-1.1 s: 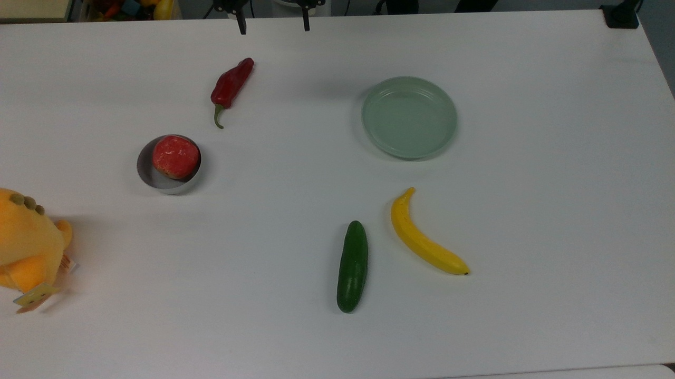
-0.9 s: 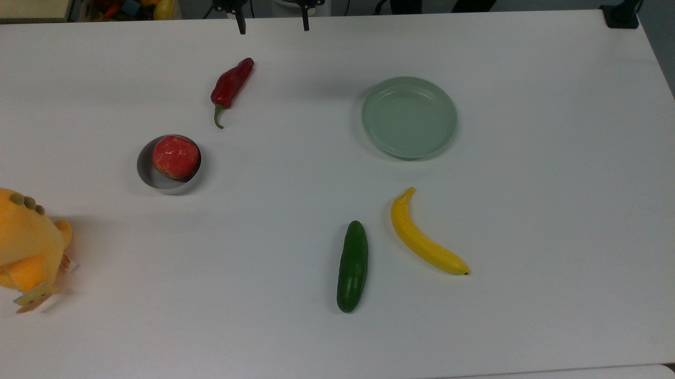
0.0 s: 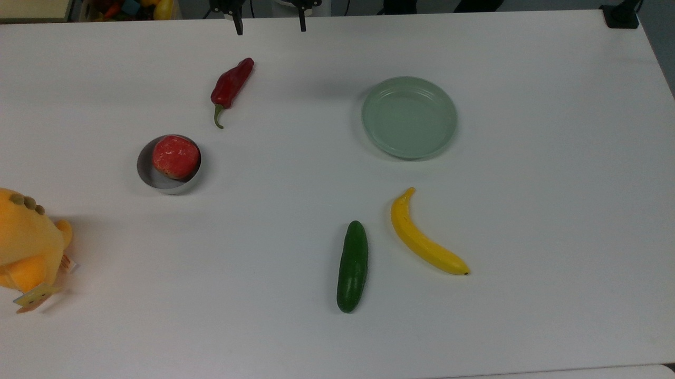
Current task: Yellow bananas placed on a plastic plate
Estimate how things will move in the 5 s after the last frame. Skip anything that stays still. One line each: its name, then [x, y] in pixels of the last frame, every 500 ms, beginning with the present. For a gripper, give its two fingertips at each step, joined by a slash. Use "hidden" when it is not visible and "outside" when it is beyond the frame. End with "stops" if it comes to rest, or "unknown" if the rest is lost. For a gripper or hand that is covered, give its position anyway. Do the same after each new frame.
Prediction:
yellow banana: [422, 240] [422, 240] [422, 240] [422, 240] [422, 240] [422, 240] [424, 240] [429, 238] [425, 219] [395, 143] [373, 86]
gripper: [243, 32]/[300, 29] [257, 51]/[310, 47] [289, 95]/[340, 88] [313, 150]/[362, 142] [352, 181]/[400, 173] [368, 209]/[415, 200] [389, 219]/[425, 213] [396, 222]/[412, 219] [390, 203]/[408, 201] [362, 111]/[382, 111] [343, 50]/[361, 50]

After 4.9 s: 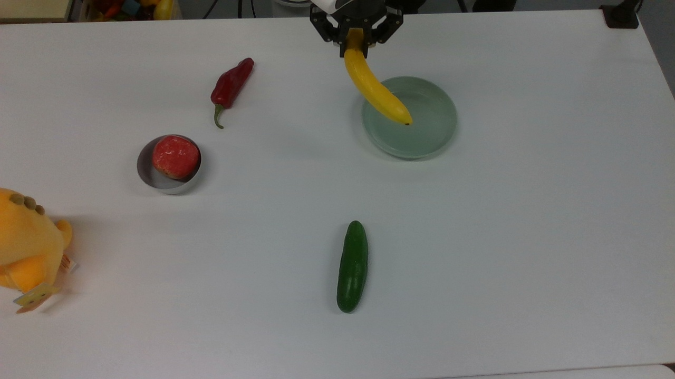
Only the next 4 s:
yellow banana: [372, 84] [379, 92] [398, 107] [397, 114] stops
gripper: [343, 55]/[362, 55] [357, 64]/[373, 66] [389, 75]/[404, 80] [381, 78]/[407, 88] [372, 68]/[413, 84] [348, 31]/[393, 51] outside/[347, 13] outside [240, 14]/[298, 10]

